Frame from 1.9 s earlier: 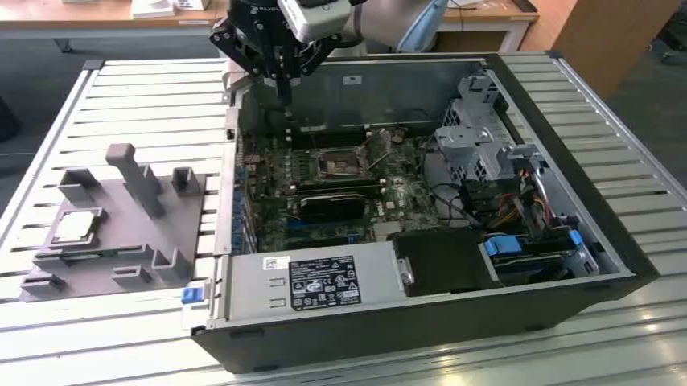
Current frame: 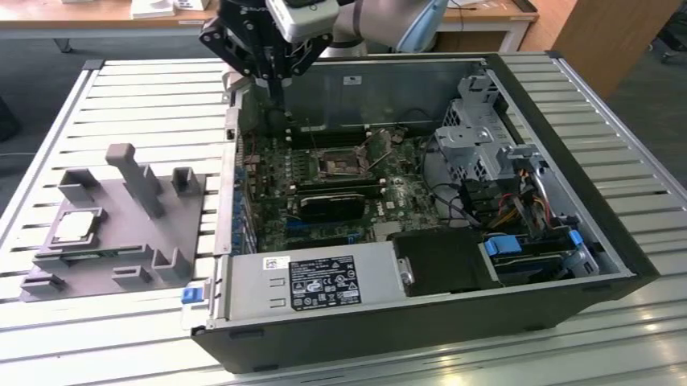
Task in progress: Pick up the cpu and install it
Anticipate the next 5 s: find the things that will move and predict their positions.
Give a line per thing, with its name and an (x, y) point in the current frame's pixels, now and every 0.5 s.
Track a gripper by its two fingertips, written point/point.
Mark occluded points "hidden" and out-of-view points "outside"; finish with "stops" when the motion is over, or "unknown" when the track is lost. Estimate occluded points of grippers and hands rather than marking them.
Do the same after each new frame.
gripper: (280, 119)/(280, 119) (278, 119)/(277, 119) (275, 119)/(275, 119) (272, 119)/(272, 119) (269, 120)/(268, 120) (266, 120)/(265, 120) (263, 120)/(263, 120) (261, 120)/(260, 120) (258, 121)/(257, 121) (255, 121)/(254, 121) (252, 121)/(251, 121)

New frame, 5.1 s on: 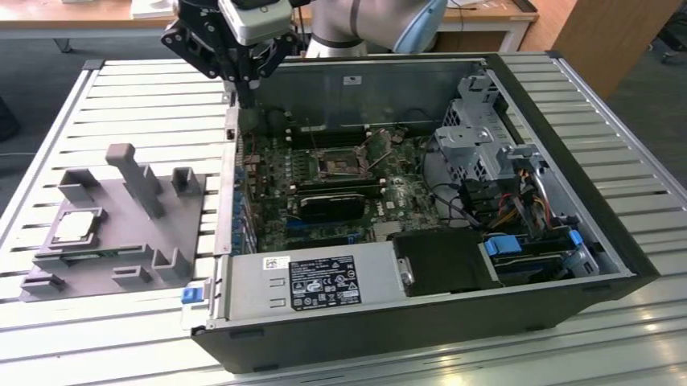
gripper: (251, 121)/(251, 121) (249, 121)/(248, 121) (246, 122)/(245, 122) (243, 122)/(243, 122) (241, 122)/(240, 122) (238, 122)/(238, 122) (236, 123)/(235, 123) (233, 123)/(233, 123) (231, 123)/(230, 123) stops

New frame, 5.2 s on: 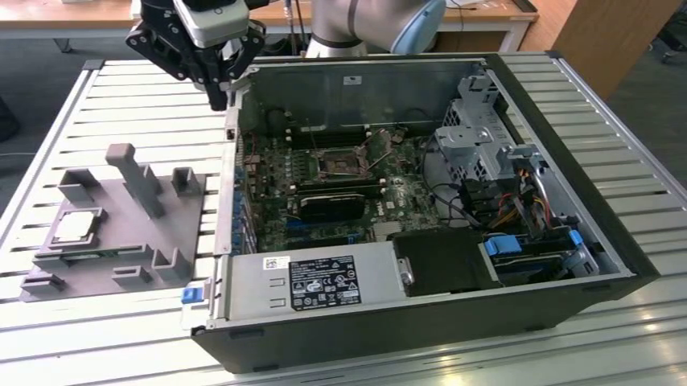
gripper: (225, 124)/(224, 124) (223, 124)/(222, 124) (220, 124)/(220, 124) (218, 124)/(218, 124) (215, 124)/(215, 124) (213, 125)/(212, 125) (210, 125)/(209, 125) (207, 125)/(207, 125) (205, 126)/(204, 126) (201, 126)/(201, 126) (197, 126)/(197, 126)

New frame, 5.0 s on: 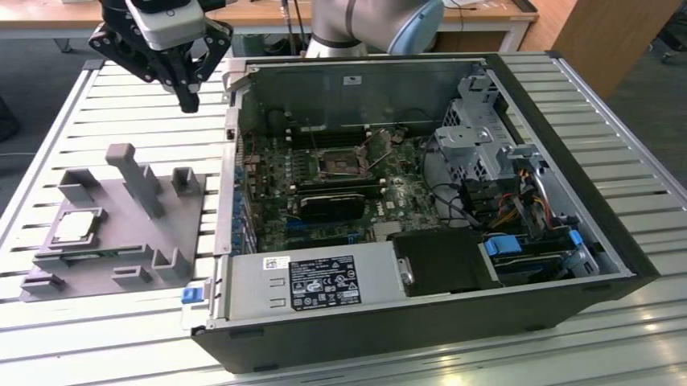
gripper: (197, 126)/(197, 126) (194, 127)/(193, 127) (191, 127)/(190, 127) (187, 127)/(187, 127) (184, 127)/(183, 128) (181, 128)/(180, 128) (178, 128)/(177, 128) (175, 128)/(174, 128) (171, 129)/(171, 129) (168, 129)/(168, 129) (165, 129)/(165, 129)

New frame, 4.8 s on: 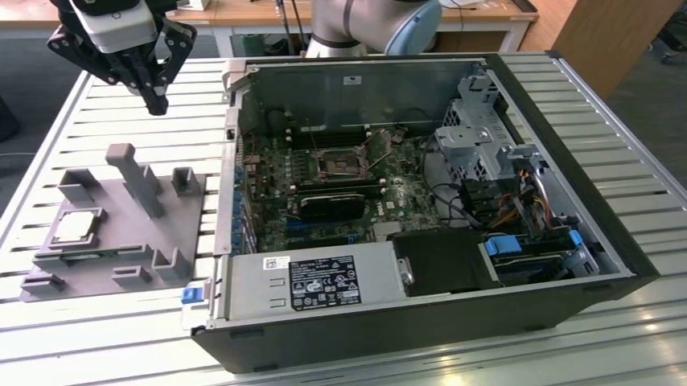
gripper: (167, 129)/(166, 129) (163, 130)/(163, 130) (160, 130)/(159, 130) (157, 130)/(156, 130) (153, 130)/(153, 130) (150, 131)/(149, 131) (146, 131)/(146, 131) (143, 131)/(142, 131) (140, 132)/(139, 132) stops

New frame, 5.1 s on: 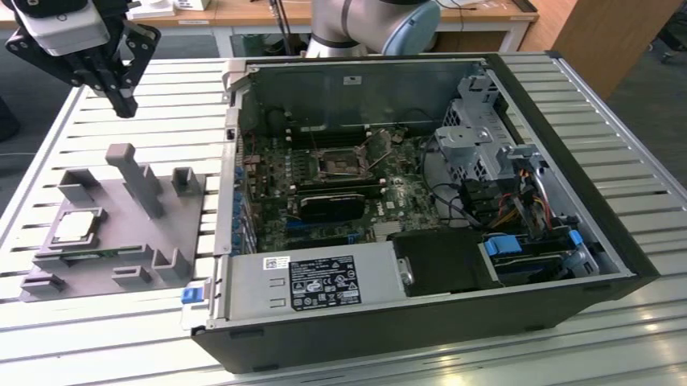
gripper: (136, 132)/(135, 132) (133, 133)/(132, 133) (127, 133)/(127, 133) (122, 134)/(122, 134) (118, 134)/(118, 134) (115, 134)/(115, 134) (113, 135)/(112, 135) (111, 135)/(110, 135) (108, 135)/(108, 135) stops

